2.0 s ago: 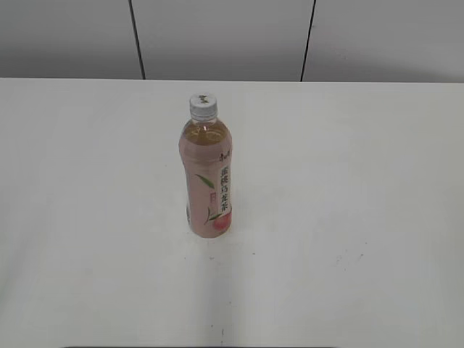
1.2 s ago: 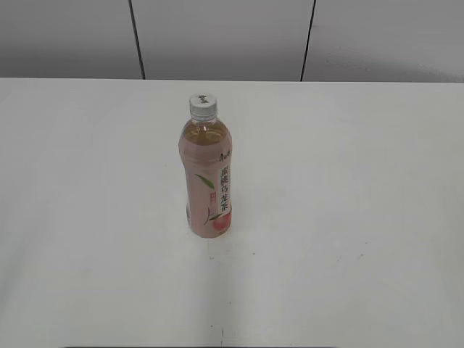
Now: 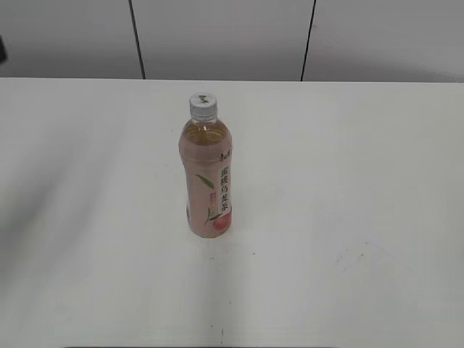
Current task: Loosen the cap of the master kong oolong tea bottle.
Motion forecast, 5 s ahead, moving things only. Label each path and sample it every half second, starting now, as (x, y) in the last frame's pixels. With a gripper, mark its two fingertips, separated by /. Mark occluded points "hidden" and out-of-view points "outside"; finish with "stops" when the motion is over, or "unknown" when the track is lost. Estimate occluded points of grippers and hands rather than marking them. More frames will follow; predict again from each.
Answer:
pink oolong tea bottle with white cap: (207, 171) (207, 171) (207, 171) (207, 171) (210, 173) (215, 176) (226, 180) (253, 190) (263, 194) stops
robot's left gripper: outside (89, 122)/(126, 136) (149, 144)/(185, 167) (179, 193)/(208, 220) (195, 172)/(225, 195) (207, 165)/(227, 178) (234, 175)/(252, 194) (262, 184)/(279, 204) (263, 188)/(280, 208) stops

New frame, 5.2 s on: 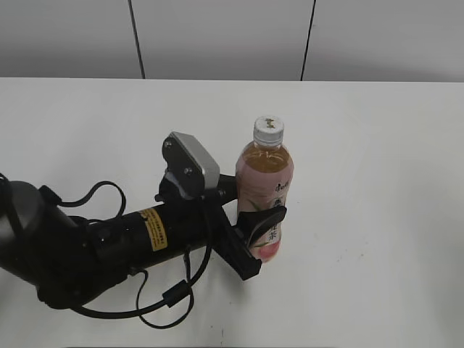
robot's right gripper: outside (387, 175)/(406, 181) (299, 135)/(320, 141) (285, 130)/(307, 138) (265, 118)/(288, 123) (257, 127)/(283, 133) (250, 128)/(285, 135) (248, 124)/(283, 131) (255, 126)/(280, 130) (254, 128)/(277, 127) (252, 127)/(276, 124)

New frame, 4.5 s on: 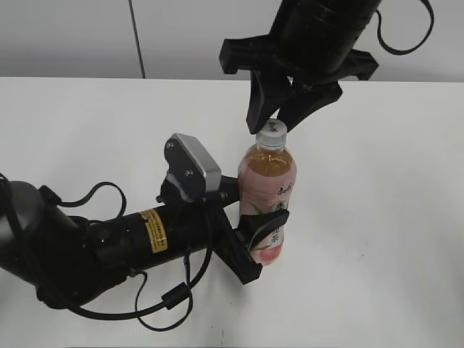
robot's right gripper: (254, 128)/(277, 127) (253, 127)/(276, 124) (242, 108)/(288, 116) (250, 125)/(296, 132) (252, 130)/(291, 136) (259, 135)/(284, 138) (264, 141)/(279, 131) (277, 144)/(272, 125) (269, 132)/(272, 102) (242, 92)/(290, 96) (256, 138)/(293, 141)

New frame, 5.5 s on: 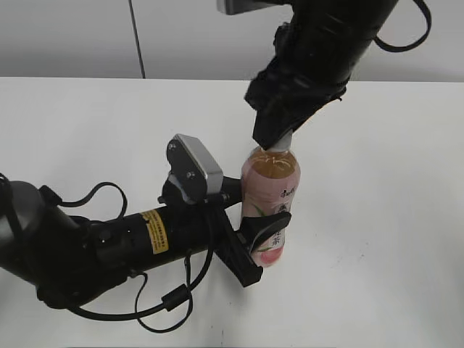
robot's right gripper: (266, 143)/(281, 131) (276, 143)/(272, 124) (237, 71)/(281, 68) (248, 125)/(294, 128) (258, 128)/(283, 130) (260, 136)/(283, 134) (270, 144)/(277, 128) (287, 144)/(280, 124) (252, 99)/(283, 71) (262, 128)/(307, 128) (250, 141)/(295, 144)

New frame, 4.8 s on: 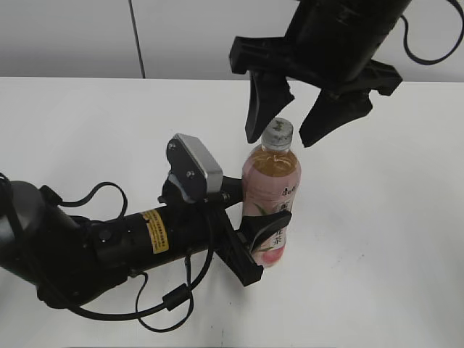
robot's right gripper: (253, 135)/(298, 138) (248, 126)/(293, 131) (257, 124)/(296, 127) (256, 128)/(294, 130) (262, 130)/(286, 131) (267, 136)/(280, 124) (275, 141)/(268, 121) (243, 96)/(281, 79) (244, 112)/(293, 114) (246, 120)/(288, 123) (250, 135)/(291, 137)

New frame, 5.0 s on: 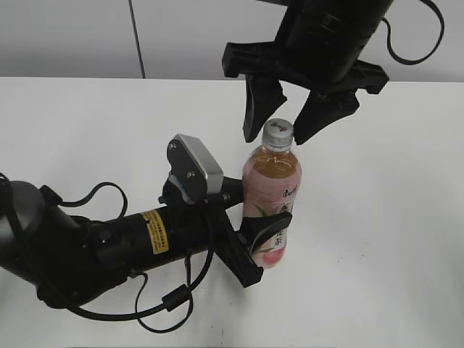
robot's right gripper: (250, 135)/(291, 137) (264, 139)/(283, 132) (277, 146)/(271, 126) (247, 104)/(273, 76) (256, 117)/(300, 115) (248, 127)/(292, 128) (256, 136)/(291, 136) (271, 144)/(276, 128) (281, 145)/(272, 123) (255, 105)/(283, 80) (249, 127)/(296, 127)

